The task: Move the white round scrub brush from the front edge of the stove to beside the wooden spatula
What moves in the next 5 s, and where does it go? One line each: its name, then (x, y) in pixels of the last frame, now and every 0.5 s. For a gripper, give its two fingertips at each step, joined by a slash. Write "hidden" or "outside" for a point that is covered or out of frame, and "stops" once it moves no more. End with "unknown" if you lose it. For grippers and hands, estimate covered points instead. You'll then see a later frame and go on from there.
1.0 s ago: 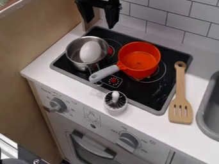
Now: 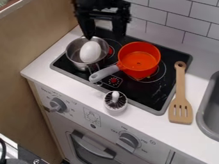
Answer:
white round scrub brush: (116, 102) (116, 102) (116, 102) (116, 102) (116, 102) (115, 102) (114, 102) (113, 102) (115, 99) (131, 83) (146, 68)
black robot gripper: (89, 39)/(119, 40) (97, 51)/(128, 56) (103, 66)/(133, 73) (103, 84)/(134, 93) (94, 95)/(124, 104) (95, 97)/(124, 108) (98, 101)/(125, 111) (100, 103)/(125, 112) (102, 101)/(128, 110) (116, 87)/(146, 92) (130, 73)/(163, 74)

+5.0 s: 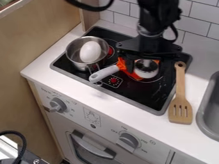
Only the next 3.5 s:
white round scrub brush: (146, 68) (156, 74) (162, 80) (162, 84) (162, 88) stops
black robot gripper: (130, 73)/(163, 74) (140, 78)/(171, 81) (147, 84)/(175, 87) (146, 86)/(175, 90) (143, 86)/(175, 90) (129, 78)/(159, 83) (107, 66)/(134, 71) (89, 55)/(114, 62)

